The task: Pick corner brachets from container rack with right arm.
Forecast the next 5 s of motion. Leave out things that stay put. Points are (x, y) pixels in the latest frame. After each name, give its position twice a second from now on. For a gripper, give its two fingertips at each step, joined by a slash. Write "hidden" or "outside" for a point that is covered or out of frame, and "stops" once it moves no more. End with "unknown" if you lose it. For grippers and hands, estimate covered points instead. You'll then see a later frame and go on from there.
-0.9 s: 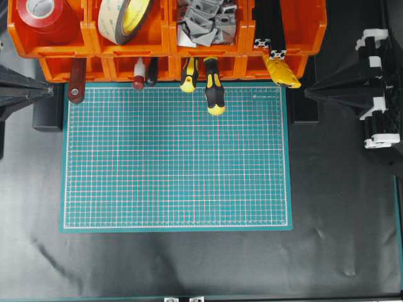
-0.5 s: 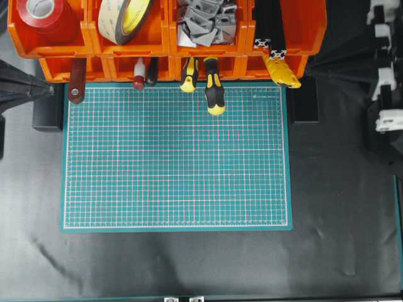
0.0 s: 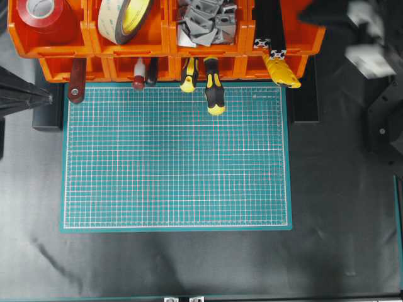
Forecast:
grey metal corner bracket: (205, 8) hidden hidden hidden hidden hidden hidden hidden (234, 73) (223, 147) (217, 187)
grey metal corner bracket: (200, 16) (200, 16) (200, 16) (200, 16) hidden hidden hidden hidden hidden hidden (215, 177)
grey metal corner bracket: (211, 2) hidden hidden hidden hidden hidden hidden hidden hidden hidden (229, 178)
left gripper: (52, 98)/(52, 101) (52, 98)/(52, 101) (53, 98)/(53, 102) (54, 99)/(54, 102) (54, 96)/(54, 99) (43, 88)/(43, 92) (20, 82)/(20, 85) (5, 78)/(5, 82) outside outside outside
right gripper: (299, 14)/(299, 18) (265, 12)/(268, 19) (231, 9)/(237, 21) (198, 6)/(206, 22) (197, 9)/(208, 23) (199, 6)/(210, 19) (209, 2)/(216, 12) (219, 19)/(222, 29) (228, 63)/(225, 81) (216, 130)/(217, 152) (203, 167)/(206, 191)

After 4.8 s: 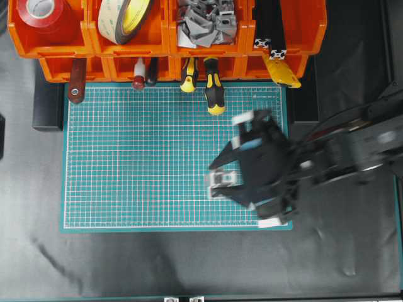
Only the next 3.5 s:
grey metal corner bracket: (217, 187) hidden hidden hidden hidden (176, 194) stops
grey metal corner bracket: (215, 177) hidden hidden hidden hidden (146, 162) stops
grey metal corner bracket: (229, 178) hidden hidden hidden hidden (193, 156) stops
right gripper: (210, 167)/(213, 192) (195, 166)/(198, 190) (179, 165)/(184, 189) (183, 157)/(189, 183) (216, 136)/(224, 172) (257, 112)/(266, 156) (331, 80)/(338, 123) (377, 60)/(383, 102)

